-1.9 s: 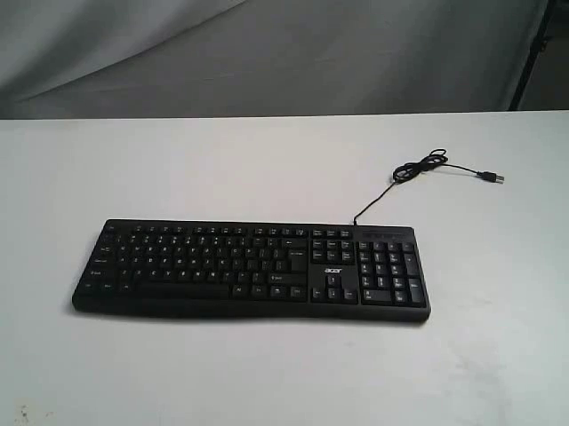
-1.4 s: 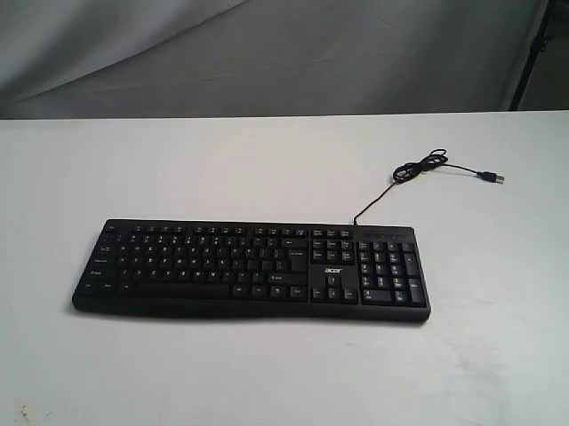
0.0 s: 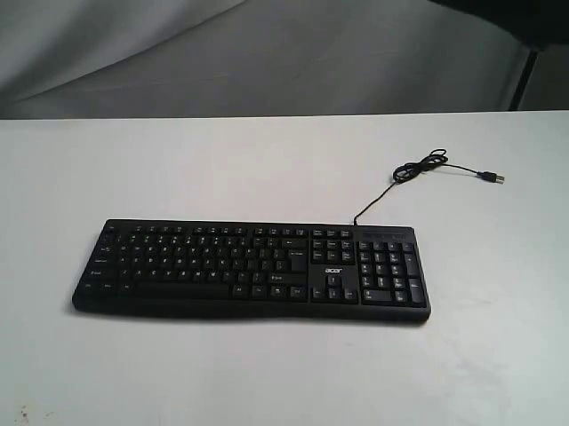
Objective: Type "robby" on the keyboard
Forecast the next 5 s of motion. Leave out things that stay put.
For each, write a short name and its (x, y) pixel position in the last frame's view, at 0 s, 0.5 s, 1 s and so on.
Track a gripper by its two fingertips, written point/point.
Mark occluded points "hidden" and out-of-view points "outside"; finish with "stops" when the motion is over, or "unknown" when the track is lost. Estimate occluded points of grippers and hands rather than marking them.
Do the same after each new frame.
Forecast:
robot's right gripper: outside (282, 37)/(282, 37) (208, 54)/(208, 54) (190, 61)/(190, 61) (189, 144)/(189, 144) (180, 192)/(180, 192) (158, 232)/(158, 232) (145, 236)/(145, 236) (156, 227)/(156, 227) (157, 240)/(157, 240) (160, 245)/(160, 245)

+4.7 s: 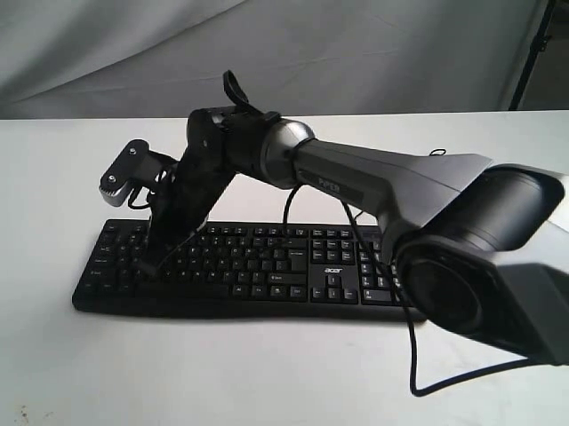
robot's right gripper: (159, 244)/(159, 244) (160, 244)/(160, 244) (159, 242)/(159, 242) (160, 247)/(160, 247) (157, 243)/(157, 243) (173, 239)/(173, 239) (224, 234)/(224, 234) (231, 246)/(231, 246) (229, 243)/(229, 243) (231, 247)/(231, 247) (231, 248)/(231, 248)

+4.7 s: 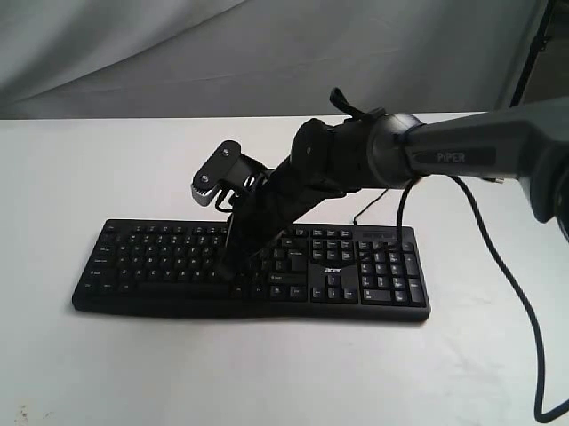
robot's right gripper: (230, 244)/(230, 244) (232, 249)/(232, 249) (225, 228)/(225, 228) (185, 249)/(185, 249) (177, 261)/(177, 261) (170, 266)/(170, 266) (174, 263)/(174, 263) (174, 262)/(174, 262) (178, 270)/(178, 270) (178, 270)/(178, 270) (175, 261)/(175, 261)

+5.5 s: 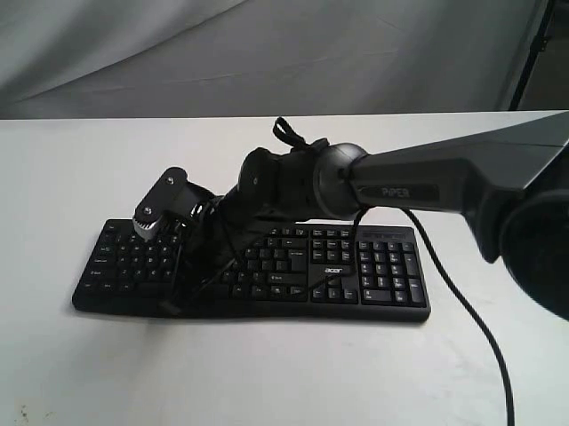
robot's right gripper: (178, 271)/(178, 271) (176, 275)/(176, 275) (174, 259)/(174, 259) (192, 240)/(192, 240) (180, 230)/(180, 230) (187, 244)/(187, 244) (187, 243)/(187, 243) (190, 250)/(190, 250) (190, 250)/(190, 250) (184, 205)/(184, 205) (231, 92)/(231, 92)

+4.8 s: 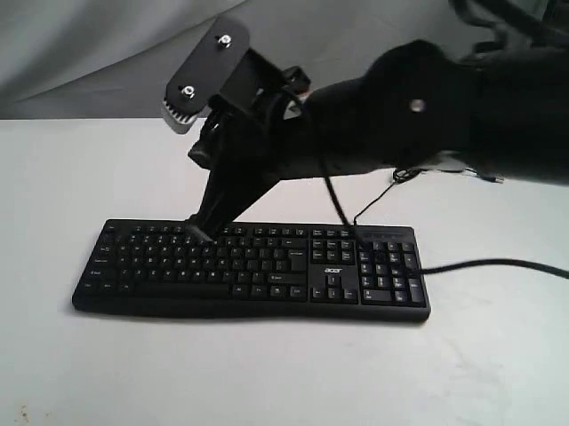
robot's right gripper: (199, 155)/(199, 155) (326, 14)/(326, 14) outside (483, 48)/(483, 48) outside outside outside outside outside outside outside

